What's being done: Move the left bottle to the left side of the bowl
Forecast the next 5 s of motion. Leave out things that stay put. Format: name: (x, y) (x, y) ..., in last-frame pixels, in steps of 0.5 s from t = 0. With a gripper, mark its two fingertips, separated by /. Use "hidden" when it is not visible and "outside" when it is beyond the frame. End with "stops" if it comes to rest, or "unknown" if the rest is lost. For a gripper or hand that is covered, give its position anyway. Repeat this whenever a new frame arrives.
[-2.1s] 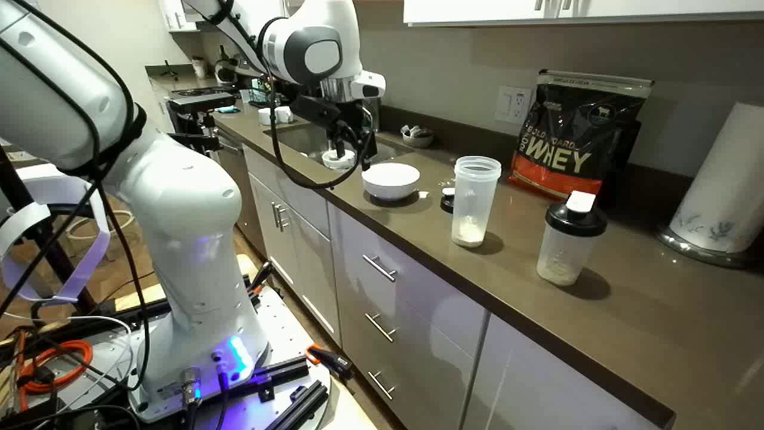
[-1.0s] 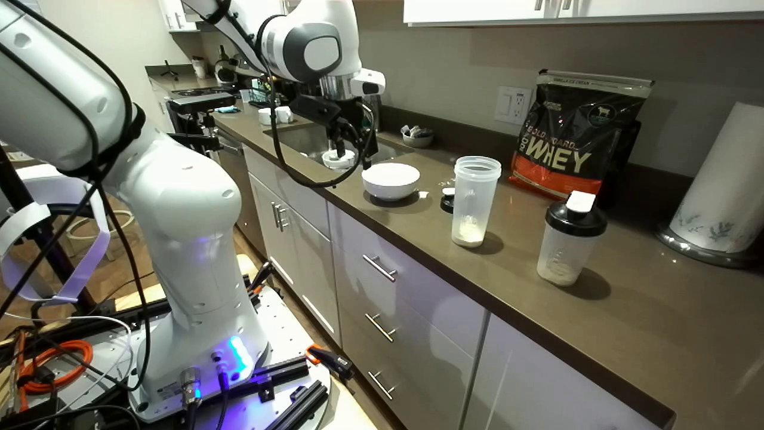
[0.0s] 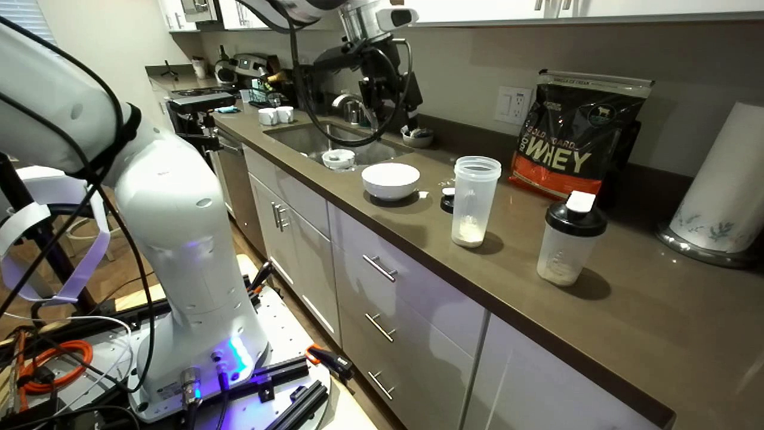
gripper: (413, 129)/(386, 128) (442, 122)/(416, 119) (467, 128)/(442, 121) (483, 158)/(459, 146) (500, 170)/(475, 157) (500, 174)/(476, 161) (495, 184)/(478, 171) (487, 186)/(473, 173) (488, 188)/(472, 173) (490, 190)/(478, 179) (485, 188)/(482, 185)

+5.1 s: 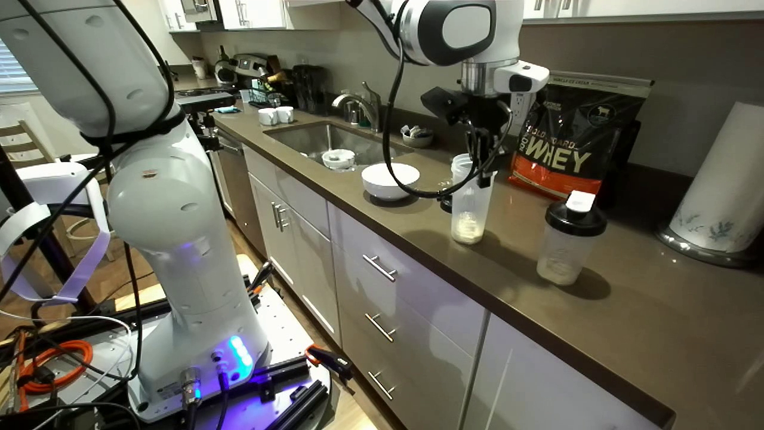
clear lidless shaker bottle: (472, 198) (470, 196) (462, 179) (456, 153) (442, 136) (427, 125) (415, 119) (403, 124) (397, 130) (390, 136) (383, 141)
gripper: (484, 187)/(482, 185) (482, 185)/(481, 184) (476, 165)/(474, 164) (471, 135)/(468, 135) (457, 117)/(454, 116) (441, 108)/(438, 108) (426, 102)/(424, 102) (414, 113)/(412, 112) (408, 120)/(406, 120) (402, 126)/(400, 126) (395, 131)/(393, 130)

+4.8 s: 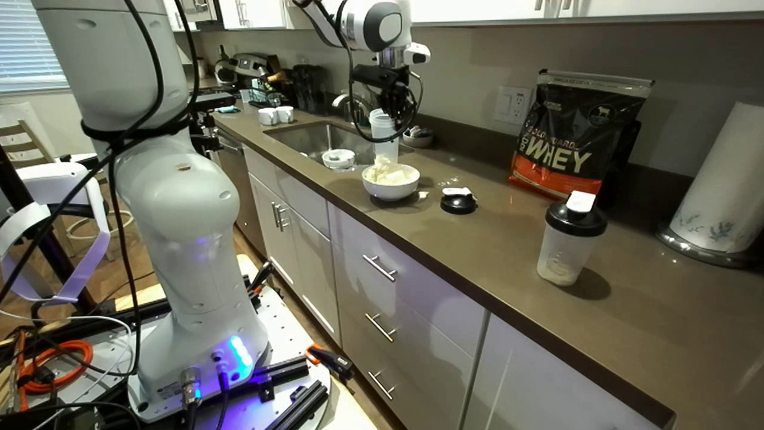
clear lidless shaker bottle: (386, 140) (380, 143) (374, 146) (366, 148) (358, 149) (351, 150) stops
gripper: (398, 130)/(396, 129) (392, 132)/(390, 131) (387, 133)/(384, 132) (376, 134)/(374, 134) (367, 134)/(364, 134) (366, 140)/(358, 139) (371, 141)/(351, 138) (372, 135)/(350, 133) (372, 127)/(351, 125) (374, 116)/(352, 115) (378, 105)/(353, 104)

